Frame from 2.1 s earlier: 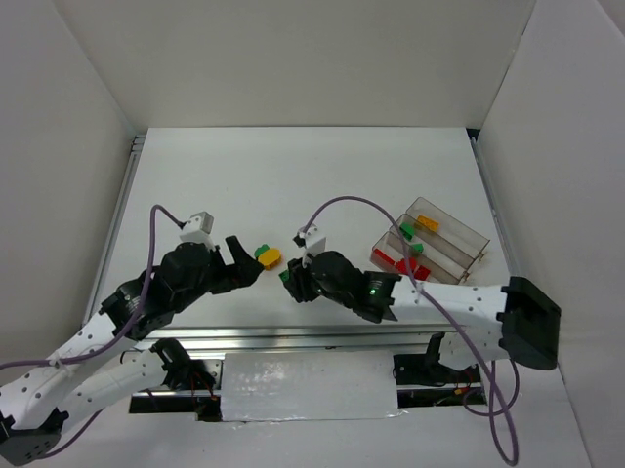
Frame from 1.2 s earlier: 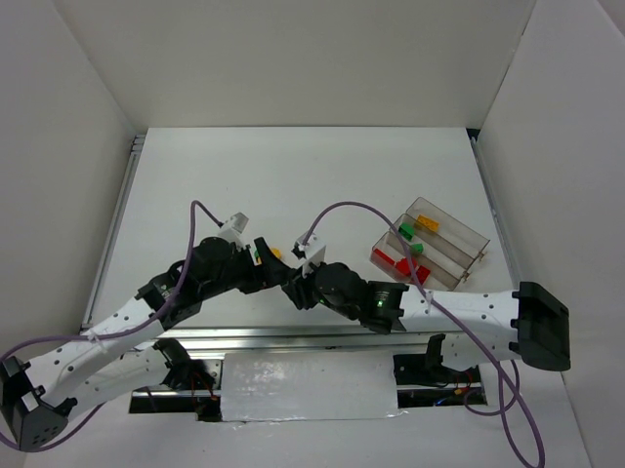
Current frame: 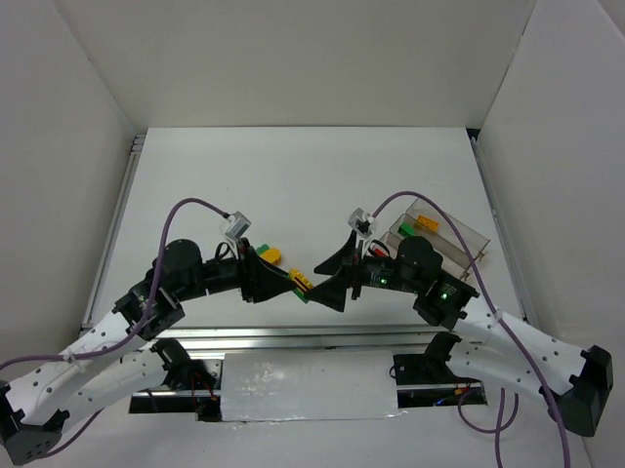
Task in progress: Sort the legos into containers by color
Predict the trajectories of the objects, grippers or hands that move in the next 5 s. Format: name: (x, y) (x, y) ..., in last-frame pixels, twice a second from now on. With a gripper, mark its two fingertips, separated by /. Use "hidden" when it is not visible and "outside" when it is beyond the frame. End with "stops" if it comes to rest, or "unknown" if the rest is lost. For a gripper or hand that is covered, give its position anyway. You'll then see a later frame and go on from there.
flat green lego plate: (297, 291) (303, 303) (294, 306) (283, 298) (270, 289) (267, 288) (274, 290) (285, 293) (298, 296) (297, 285) (347, 257)
yellow lego with black stripes: (301, 280) (309, 295) (324, 285) hidden hidden (442, 222) hidden hidden (448, 237) (448, 237) hidden
robot's left gripper: (290, 276)/(296, 282) (300, 288)/(301, 298) (291, 294)/(292, 306) (263, 268)/(273, 275) (256, 272)/(267, 278) (257, 273)/(267, 281) (258, 274)/(268, 281) (272, 278)/(280, 286) (294, 283)/(295, 294) (292, 273)/(300, 294) (214, 248)/(248, 246)
robot's right gripper: (304, 293)/(313, 270) (303, 303)/(302, 293) (319, 290)/(320, 282) (395, 212)/(405, 218) (446, 215)/(452, 225) (449, 213)/(453, 224) (441, 212)/(450, 231) (371, 197)/(388, 206) (313, 316)/(303, 289) (292, 310)/(290, 299) (361, 245)/(369, 248)

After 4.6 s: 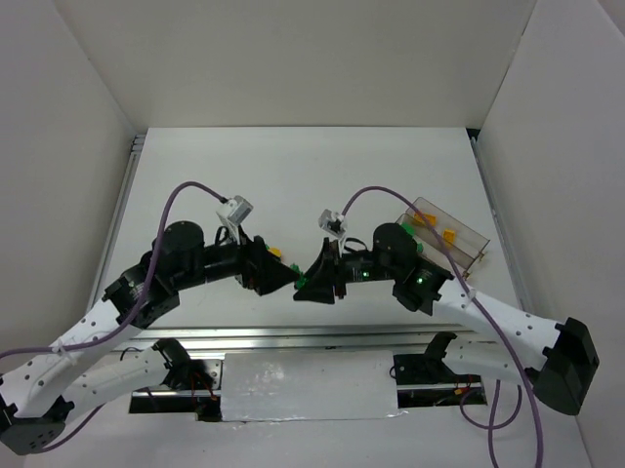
flat green lego plate: (299, 278) (366, 248) (407, 231) (405, 233) (403, 235) hidden hidden hidden (403, 235) hidden (403, 235)
rounded yellow lego: (270, 258) (270, 258) (270, 258) (270, 258) (270, 258) (270, 258) (269, 258) (268, 259) (272, 263) (286, 273) (299, 270)
square green lego brick: (262, 253) (262, 253) (262, 253) (262, 253) (262, 253) (262, 253) (262, 253) (260, 254) (264, 258) (277, 269) (289, 268)
robot's left gripper: (278, 258)/(298, 273) (210, 254)/(244, 252) (216, 260)/(250, 260) (219, 260)/(253, 261) (219, 259)/(253, 261) (198, 266)/(233, 258) (201, 265)/(236, 260) (206, 268)/(240, 266) (208, 267)/(241, 265) (207, 267)/(240, 265) (236, 280)/(265, 283)
robot's right gripper: (293, 293)/(295, 284) (380, 240)/(388, 245) (402, 233)/(408, 241) (397, 234)/(409, 252) (393, 227)/(408, 248) (308, 233)/(337, 238) (258, 248)/(289, 257) (257, 250)/(286, 261) (258, 246)/(280, 256) (279, 259)/(297, 265) (291, 261)/(311, 262)

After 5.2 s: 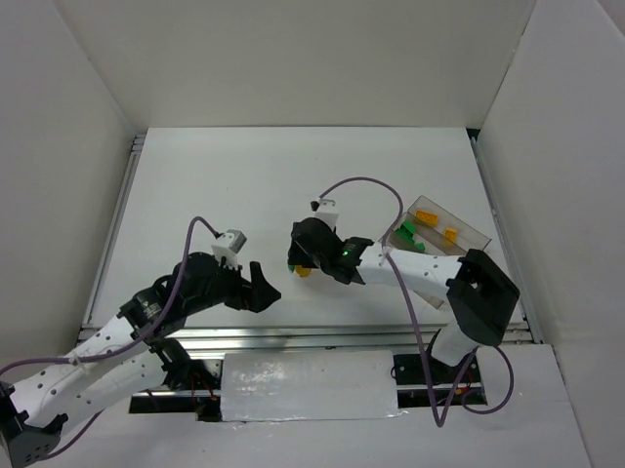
rounded yellow lego: (304, 267) (303, 260) (294, 267) (291, 268) (295, 273) (299, 281) (312, 285) (374, 244) hidden (441, 227) hidden
square green lego brick: (294, 265) (291, 257) (281, 265) (277, 265) (281, 269) (284, 275) (283, 276) (279, 270) (276, 267) (277, 267) (283, 269)
robot's left gripper: (254, 285)/(279, 293) (271, 281)/(293, 289) (273, 273)/(294, 279) (279, 271)/(289, 274) (280, 274)/(287, 281) (287, 281)/(289, 291) (286, 283)/(289, 293) (279, 274)/(285, 282) stops
robot's right gripper: (291, 252)/(311, 254) (289, 243)/(308, 244) (276, 254)/(295, 252) (273, 254)/(291, 250) (286, 259)/(302, 250) (297, 277)/(297, 273) (309, 285)/(310, 276) (353, 234)/(364, 233) (442, 212)/(452, 220) (447, 214)/(457, 225) (413, 202)/(436, 222)

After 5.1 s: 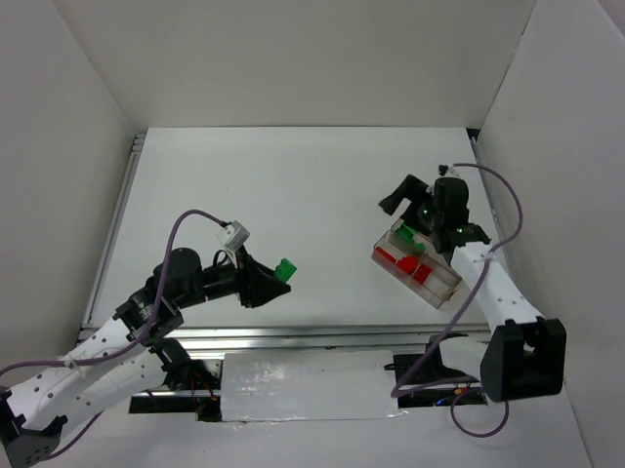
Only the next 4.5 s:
square green lego brick: (284, 270) (294, 282) (305, 283) (347, 253) (374, 234) hidden (433, 250) stops
robot's left gripper: (283, 278)/(290, 286) (296, 294)/(296, 306) (299, 295)/(298, 307) (293, 277)/(302, 299) (219, 262)/(252, 258) (215, 264)/(248, 264) (209, 262)/(245, 260) (168, 229)/(208, 218) (92, 252)/(135, 235) (73, 281)/(111, 265)
robot's right gripper: (380, 203)/(404, 217) (316, 297)/(310, 270) (301, 300)/(296, 276) (297, 276)/(299, 268) (403, 231)/(414, 238) (437, 237)/(449, 247) (434, 224)/(460, 248) (444, 214)/(477, 229) (501, 293)/(536, 285) (500, 297)/(536, 295)

